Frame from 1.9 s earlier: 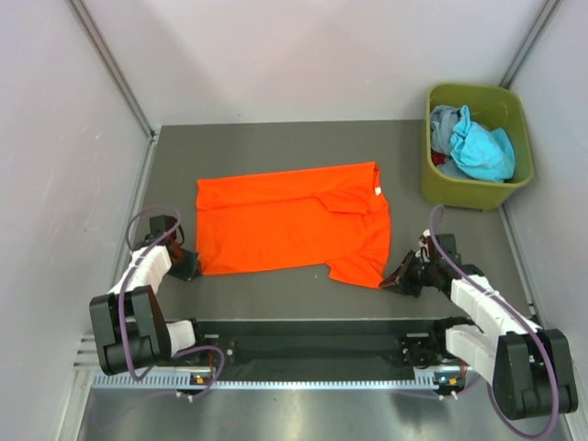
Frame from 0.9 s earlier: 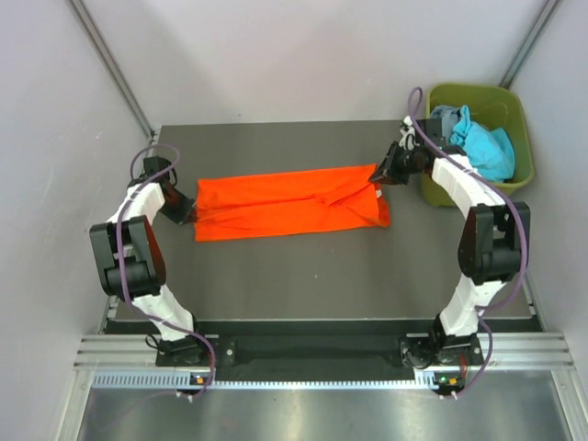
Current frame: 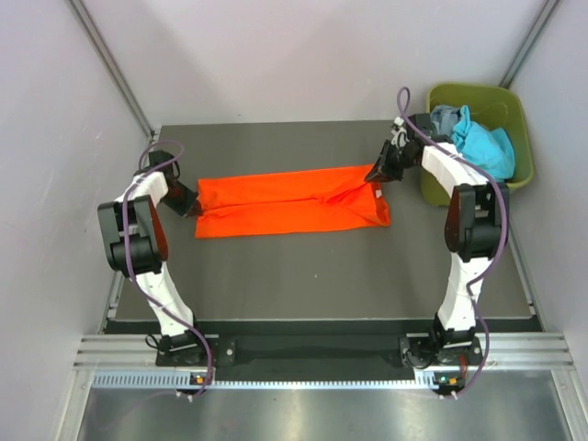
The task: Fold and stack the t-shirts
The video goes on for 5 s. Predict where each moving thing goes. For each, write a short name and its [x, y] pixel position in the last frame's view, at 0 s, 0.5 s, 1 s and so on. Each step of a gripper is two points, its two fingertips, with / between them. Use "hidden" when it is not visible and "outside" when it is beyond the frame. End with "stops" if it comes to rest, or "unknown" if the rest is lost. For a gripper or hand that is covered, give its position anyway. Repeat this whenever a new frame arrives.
robot's left gripper: [202, 213]/[202, 213] [183, 206]/[190, 200] [228, 206]/[233, 203] [233, 215]/[238, 213] [237, 222]/[242, 219] [241, 222]/[245, 220] [239, 218]/[242, 216] [241, 212]/[244, 210] [237, 214]/[243, 210] [212, 214]/[217, 210] [214, 214]/[218, 209]
robot's right gripper: [367, 181]/[367, 181] [366, 175]/[367, 175] [365, 175]/[365, 175] [363, 159]/[369, 161] [366, 211]/[369, 212] [364, 210]/[364, 210] [374, 207]/[375, 207] [360, 182]/[366, 184] [351, 194]/[354, 195] [346, 190]/[354, 194] [326, 191]/[326, 191]

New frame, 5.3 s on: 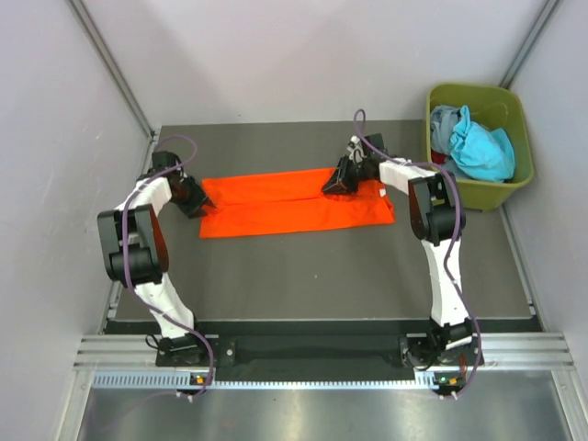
orange t-shirt: [296, 201] [296, 201] [296, 201] [296, 201] [296, 201] [295, 201] [297, 201] [294, 209] [306, 205] [315, 206] [317, 210]
robot's left gripper: [207, 213]/[214, 207] [201, 236]/[213, 223] [208, 252]/[217, 239] [208, 250]/[217, 235] [205, 239]/[211, 228] [209, 234]/[209, 234] [241, 264]/[241, 264] [271, 288]/[271, 288] [318, 273]/[318, 273] [342, 271]/[342, 271] [337, 273]/[347, 267]
robot's right gripper: [321, 191]/[324, 193] [336, 181]/[351, 188] [364, 219]/[380, 230] [378, 220]/[389, 231] [377, 216]/[384, 223] [378, 214]/[378, 214] [372, 177]/[372, 177] [350, 159]/[350, 159] [341, 143]/[341, 143] [341, 139]/[343, 140] [355, 142]/[361, 146]

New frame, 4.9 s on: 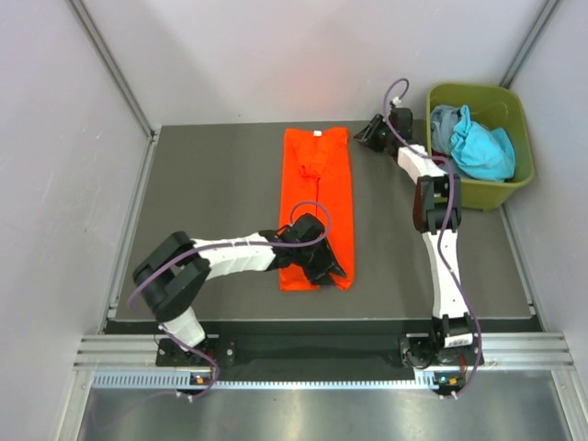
robot's left gripper: [336, 282]/[345, 276] [322, 232]/[329, 227] [308, 232]/[314, 226] [290, 269]/[297, 265] [276, 275]/[287, 270] [283, 281]/[287, 278] [280, 281]/[280, 281] [275, 269]/[282, 266] [277, 269]/[282, 267] [290, 265]/[294, 263] [294, 264]/[298, 262]
robot's right gripper: [353, 139]/[358, 142] [343, 166]/[345, 167] [338, 252]/[340, 253] [347, 273]/[350, 274] [349, 278]/[358, 281] [347, 282]/[351, 285] [357, 288]/[360, 290] [350, 261]/[351, 261] [329, 277]/[329, 277] [329, 271]/[329, 272] [318, 279]/[319, 279]

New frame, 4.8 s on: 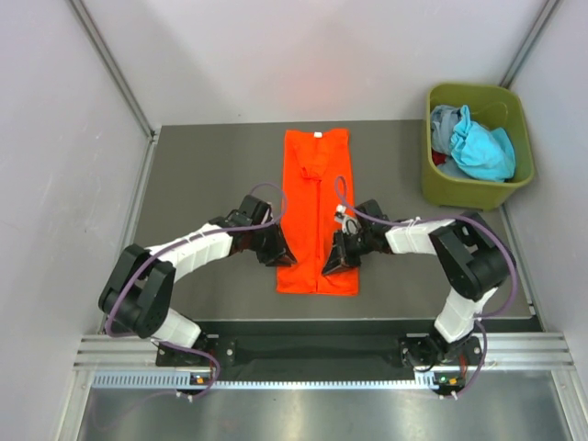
robot's left gripper: [292, 264]/[296, 262] [301, 267]/[306, 264] [323, 256]/[329, 254] [327, 271]/[333, 269] [325, 276]/[331, 274] [303, 259]/[313, 257] [269, 270]/[283, 264] [267, 285]/[278, 279] [275, 286]/[282, 282] [277, 290]/[280, 289] [285, 272]/[285, 272]
robot's right gripper: [322, 273]/[323, 273] [328, 253]/[330, 254] [331, 156]/[332, 157] [328, 138]/[328, 138] [336, 134]/[336, 135] [334, 125]/[339, 130] [344, 210]/[356, 214] [354, 285]/[363, 288] [353, 287]/[359, 290] [352, 289]/[356, 291] [350, 273]/[350, 273]

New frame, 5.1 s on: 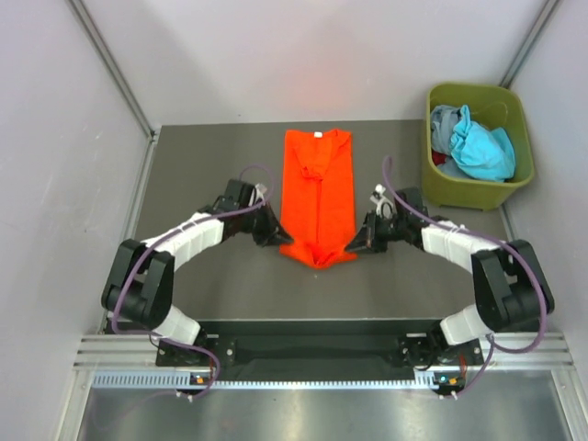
orange t-shirt: [318, 198] [318, 185] [318, 182] stops
robot's left gripper: [292, 242]/[292, 242] [293, 192]/[293, 192] [287, 184]/[287, 184] [286, 183]/[286, 183] [287, 182]/[287, 182] [273, 181]/[278, 177] [305, 190]/[307, 188] [305, 180]/[307, 178] [300, 176]/[301, 175] [295, 185]/[297, 183] [296, 216]/[297, 214]
robot's right gripper: [346, 250]/[346, 250] [345, 200]/[345, 200] [348, 193]/[348, 193] [349, 191]/[349, 191] [351, 185]/[352, 186] [364, 178]/[367, 180] [325, 190]/[327, 191] [331, 184]/[333, 185] [354, 167]/[355, 168] [352, 171]/[355, 173] [332, 225]/[333, 225]

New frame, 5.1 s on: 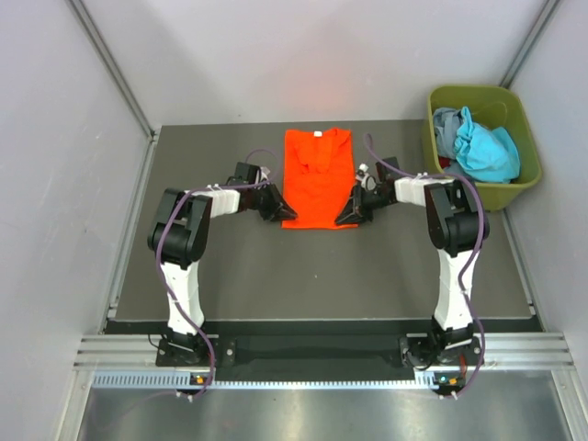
robot's left gripper: [295, 217]/[296, 215] [291, 216]/[293, 215] [293, 227]/[294, 225] [297, 200]/[299, 199] [295, 182]/[296, 181] [286, 173]/[287, 170] [272, 192]/[279, 184] [286, 240]/[292, 229] [280, 233]/[284, 223] [283, 231]/[287, 220] [287, 230]/[289, 222]
robot's right gripper: [335, 223]/[337, 224] [348, 220]/[350, 221] [346, 228]/[348, 229] [349, 208]/[353, 210] [341, 185]/[344, 188] [352, 168]/[357, 172] [363, 179]/[373, 186] [356, 235]/[362, 243] [362, 224]/[367, 234] [360, 222]/[363, 231] [357, 217]/[359, 226]

